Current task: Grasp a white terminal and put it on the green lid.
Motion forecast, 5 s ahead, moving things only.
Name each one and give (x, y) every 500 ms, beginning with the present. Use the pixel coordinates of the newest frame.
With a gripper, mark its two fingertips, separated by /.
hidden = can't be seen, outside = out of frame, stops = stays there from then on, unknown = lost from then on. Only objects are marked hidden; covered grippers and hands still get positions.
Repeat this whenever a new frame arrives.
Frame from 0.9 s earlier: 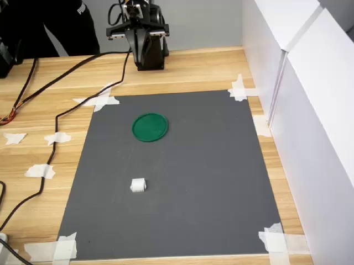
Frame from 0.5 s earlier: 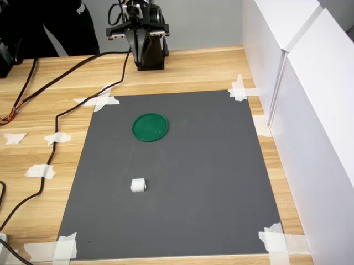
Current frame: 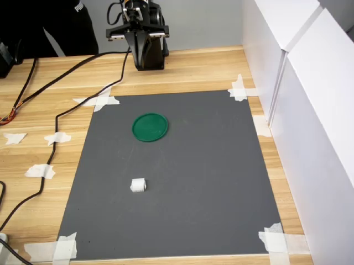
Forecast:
white terminal block: (138, 185) (138, 185) (138, 185) (138, 185) (138, 185) (138, 185) (138, 185) (138, 185) (139, 180) (140, 158) (141, 136)
gripper: (140, 68)/(140, 68) (136, 67)/(136, 67) (129, 77)/(129, 77) (146, 93)/(133, 99) (151, 109)/(121, 126) (149, 140)/(116, 160) (151, 163)/(121, 184) (153, 170)/(124, 191) (153, 172)/(127, 191) (148, 176)/(132, 187) (148, 139)/(132, 150)

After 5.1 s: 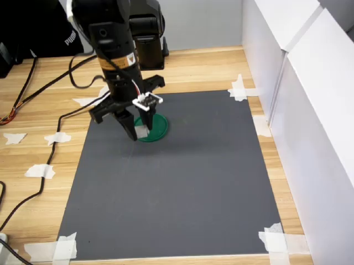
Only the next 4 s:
white terminal block: (142, 131) (144, 126) (146, 120) stops
gripper: (149, 128)/(134, 138) (149, 101)/(137, 110) (151, 108)/(139, 117) (153, 113)/(142, 123) (153, 112)/(138, 125) (151, 108)/(132, 119) (123, 53)/(123, 53) (124, 46)/(124, 46) (140, 51)/(140, 51)

